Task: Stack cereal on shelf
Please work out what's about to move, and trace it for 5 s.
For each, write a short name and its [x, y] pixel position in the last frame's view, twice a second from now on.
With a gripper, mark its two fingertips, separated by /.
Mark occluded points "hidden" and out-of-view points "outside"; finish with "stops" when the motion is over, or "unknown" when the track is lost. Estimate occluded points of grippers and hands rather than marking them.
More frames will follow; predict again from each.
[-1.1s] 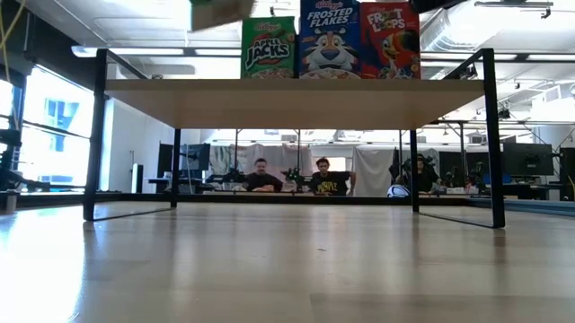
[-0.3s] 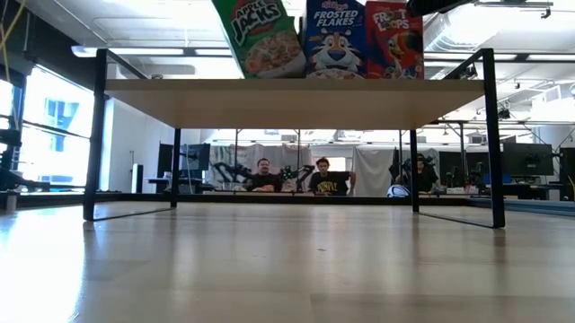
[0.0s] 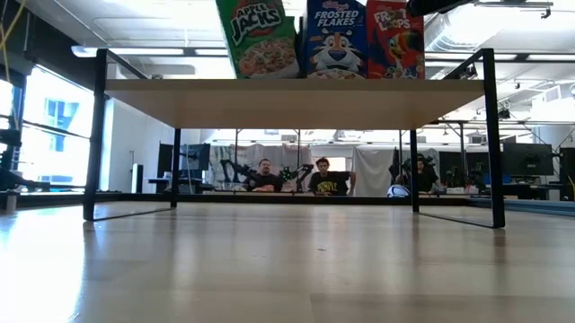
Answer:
blue Frosted Flakes cereal box: [337, 43] [337, 43] [337, 43] [331, 43] [325, 42] stops
red Froot Loops cereal box: [395, 46] [395, 45] [395, 45] [390, 46] [386, 46] stops
left gripper: outside outside outside outside outside [261, 38]/[256, 42] [268, 34]/[263, 39] [274, 24]/[270, 29] [279, 18]/[274, 23] outside outside
right gripper: [407, 8]/[411, 14] [405, 5]/[409, 12] [396, 11]/[400, 17] [403, 24]/[407, 30] [410, 37]/[414, 43] [417, 38]/[421, 43] [425, 21]/[429, 25] [381, 18]/[385, 24] [354, 17]/[358, 23] outside outside

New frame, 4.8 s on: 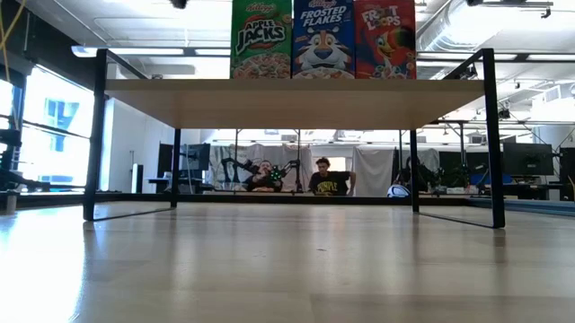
left gripper: outside outside [184, 36]/[182, 40] [174, 59]/[172, 63] [158, 71]/[156, 76] [151, 90]/[149, 95] [149, 100]/[147, 104] stops
right gripper: outside outside [454, 33]/[457, 37] [446, 68]/[449, 72] [441, 81]/[443, 86] [445, 89]/[448, 94] [451, 96]/[454, 100] stops

